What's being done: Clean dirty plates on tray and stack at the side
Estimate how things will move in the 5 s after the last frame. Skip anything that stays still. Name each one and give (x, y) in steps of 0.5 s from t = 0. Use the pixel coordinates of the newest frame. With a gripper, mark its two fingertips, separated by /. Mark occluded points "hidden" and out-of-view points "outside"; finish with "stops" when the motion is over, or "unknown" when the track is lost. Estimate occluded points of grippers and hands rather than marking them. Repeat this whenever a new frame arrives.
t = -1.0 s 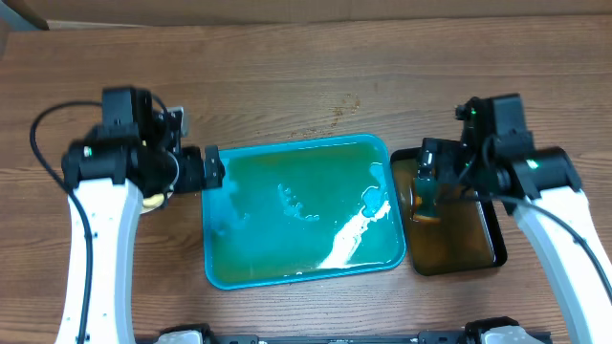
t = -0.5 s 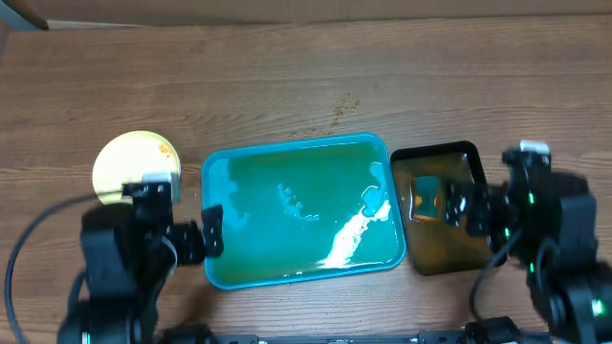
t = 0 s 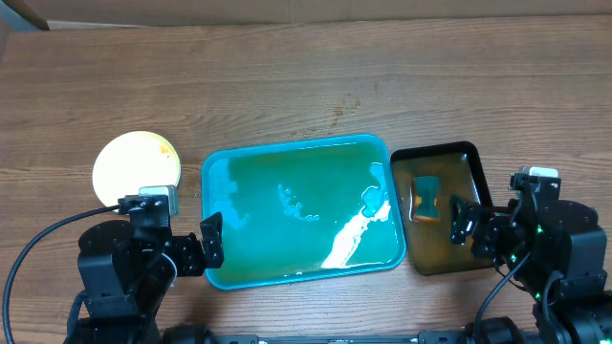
robot's left gripper: (164, 218)/(219, 216) (164, 218)/(219, 215) (164, 218)/(219, 215) (165, 219)/(219, 216) (165, 219)/(219, 216) (165, 219)/(219, 216) (165, 219)/(219, 216) (165, 221)/(220, 219) (174, 207)/(224, 206) (172, 192)/(223, 197) (179, 200)/(228, 204)
robot's right gripper: (454, 201)/(510, 205) (454, 201)/(510, 205) (480, 199)/(540, 205) (479, 188)/(535, 189) (457, 186)/(510, 185) (442, 196)/(492, 192) stops

